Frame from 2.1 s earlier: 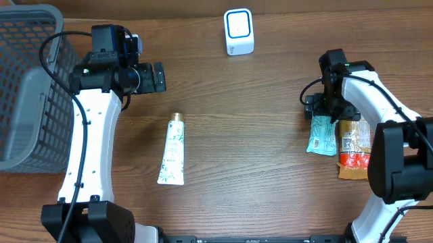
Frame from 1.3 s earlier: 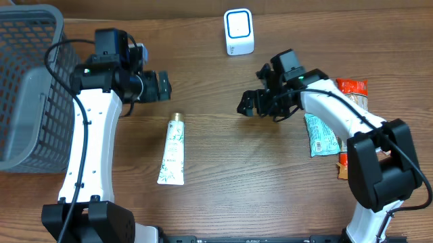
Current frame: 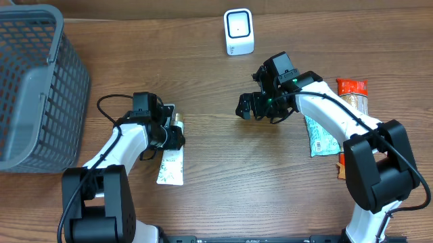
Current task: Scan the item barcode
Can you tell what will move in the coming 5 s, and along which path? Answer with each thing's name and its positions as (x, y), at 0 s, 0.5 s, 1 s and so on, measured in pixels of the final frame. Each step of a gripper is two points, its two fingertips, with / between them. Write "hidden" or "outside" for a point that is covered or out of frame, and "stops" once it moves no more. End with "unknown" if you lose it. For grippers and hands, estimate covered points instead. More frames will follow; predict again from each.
white tube with gold cap: (173, 150) (159, 134) (165, 130) (166, 132) (172, 134) (190, 140) stops
robot's left gripper: (169, 142)/(181, 142) (156, 124)/(164, 125) (166, 118)/(173, 120) (165, 129)/(171, 132) (173, 127)/(179, 129) (186, 131)/(199, 135) (180, 127)/(200, 124) (175, 143)/(188, 139) (172, 161)/(185, 157) (180, 164)/(181, 163) (179, 162)/(186, 159)

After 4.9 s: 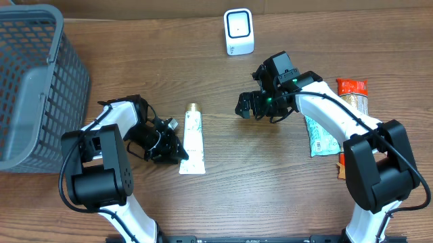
white tube with gold cap: (193, 140) (193, 140) (193, 140) (193, 140) (193, 140) (193, 140) (196, 142) (198, 113) (207, 120) (217, 127) (229, 128)
robot's left gripper: (179, 163)/(185, 160) (180, 165)/(188, 161) (130, 116)/(149, 109) (111, 119)/(141, 105) stops
robot's right gripper: (237, 112)/(263, 111) (227, 113)/(250, 113) (181, 129)/(208, 122) (179, 119)/(201, 113) (177, 122)/(205, 115) (183, 128)/(203, 124) (188, 130)/(202, 128) (203, 106)/(212, 105) (220, 121)/(220, 117) (220, 120)/(218, 116) (222, 116)/(220, 113)

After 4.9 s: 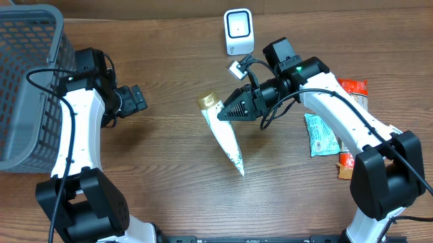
white tube with gold cap: (224, 132) (251, 110) (260, 104) (249, 111) (236, 120) (228, 135) (221, 149) (221, 149) (236, 134) (249, 136) (245, 140)
robot's right gripper: (221, 118)/(218, 115) (244, 97)/(242, 95) (266, 87)/(263, 82) (244, 100)/(241, 96) (237, 103)/(235, 100) (228, 123)/(226, 120) (218, 139)/(216, 136) (217, 139)/(216, 136) (233, 120)/(233, 119) (245, 119)/(247, 118) (242, 122)/(245, 121)

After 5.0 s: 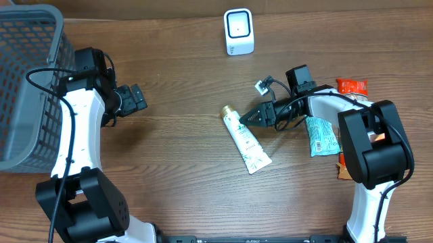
white tube with gold cap: (245, 140) (245, 140) (245, 140) (244, 140) (242, 138) (227, 132) (224, 131) (223, 127) (221, 122) (219, 116) (225, 111)
robot's right gripper: (242, 122)/(245, 121) (245, 130)/(258, 126) (227, 145)/(255, 131) (236, 142)/(257, 133) (227, 141)/(243, 134) (208, 132)/(222, 124) (213, 144)/(236, 130) (223, 147)/(236, 139) (221, 140)/(231, 137) (228, 131)/(230, 132) (233, 125)/(233, 127)

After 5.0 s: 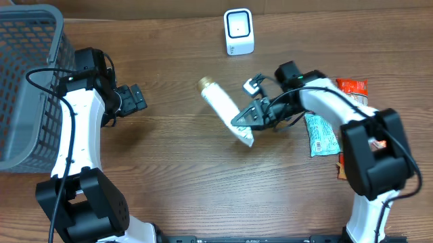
white tube with gold cap: (225, 111) (266, 82) (257, 84) (235, 98) (231, 101) (231, 101) (231, 101) (231, 101) (231, 101) (232, 101) (234, 106)
robot's left gripper: (110, 119)/(140, 105) (110, 119)/(140, 105) (110, 119)/(140, 105) (110, 119)/(140, 105) (128, 107)/(155, 92) (196, 71)/(198, 77) (218, 66)/(217, 81) (219, 58)/(218, 66) (228, 64)/(226, 70) (228, 67)/(227, 69) (224, 76)/(227, 73)
robot's right gripper: (233, 125)/(233, 127) (278, 95)/(277, 96) (267, 103)/(265, 102) (241, 122)/(239, 120) (242, 122)/(239, 120) (242, 122)/(239, 120) (241, 121)/(239, 119) (241, 121)/(239, 119) (241, 121)/(239, 119) (241, 121)/(239, 119) (240, 121)/(239, 115)

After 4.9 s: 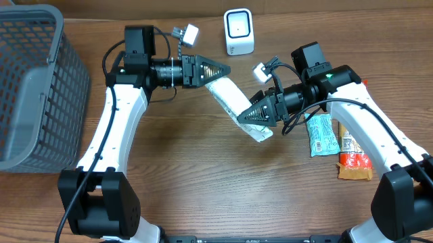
white tube with gold cap: (235, 102) (231, 124) (227, 132) (222, 140) (218, 146) (214, 137) (211, 130) (213, 131) (214, 130) (216, 129) (216, 128)
robot's left gripper: (226, 71)/(228, 70) (208, 105)/(217, 101) (193, 125)/(202, 122) (194, 121)/(203, 119) (205, 121)/(214, 119) (197, 111)/(207, 108) (198, 102)/(208, 99) (202, 103)/(212, 101) (205, 96)/(215, 93) stops
robot's right gripper: (241, 121)/(238, 115) (242, 122)/(248, 115) (244, 124)/(253, 115) (244, 125)/(254, 116) (246, 134)/(256, 126) (246, 136)/(256, 130) (231, 142)/(238, 136) (213, 149)/(218, 143) (211, 145)/(215, 142) (202, 134)/(209, 128) (203, 128)/(208, 125)

